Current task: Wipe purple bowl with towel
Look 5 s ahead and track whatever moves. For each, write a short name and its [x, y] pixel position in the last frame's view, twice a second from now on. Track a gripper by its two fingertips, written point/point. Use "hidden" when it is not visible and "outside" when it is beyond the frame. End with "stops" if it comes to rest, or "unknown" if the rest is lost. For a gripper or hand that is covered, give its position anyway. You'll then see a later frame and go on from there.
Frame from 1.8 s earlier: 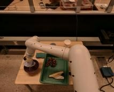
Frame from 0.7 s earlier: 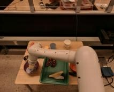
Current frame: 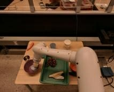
light blue towel: [33, 68] [31, 65] [29, 65] [28, 68] [29, 68] [30, 66] [31, 64] [29, 65] [29, 68] [31, 69] [33, 67]
robot's right gripper: [35, 65]/[35, 66] [32, 61]/[32, 61] [27, 60]/[27, 61] [25, 64]/[25, 65] [30, 67]/[30, 68] [34, 66]/[34, 67] [33, 61]/[33, 62] [26, 62]/[26, 63] [27, 65]/[27, 66] [32, 67]/[32, 68] [35, 65]/[35, 65]

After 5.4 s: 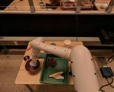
light blue towel: [33, 64] [30, 64] [29, 67] [31, 69] [34, 68] [33, 66] [31, 65] [29, 67] [32, 69] [34, 67] [36, 65]
robot's right gripper: [33, 60]/[33, 61] [28, 59]/[28, 60] [26, 64]/[26, 65] [31, 68]/[31, 68] [35, 67]/[35, 68] [34, 62]/[34, 63] [28, 61]/[28, 62] [27, 64]/[27, 65] [32, 67]/[32, 68] [36, 66]/[36, 67] [35, 61]/[35, 61]

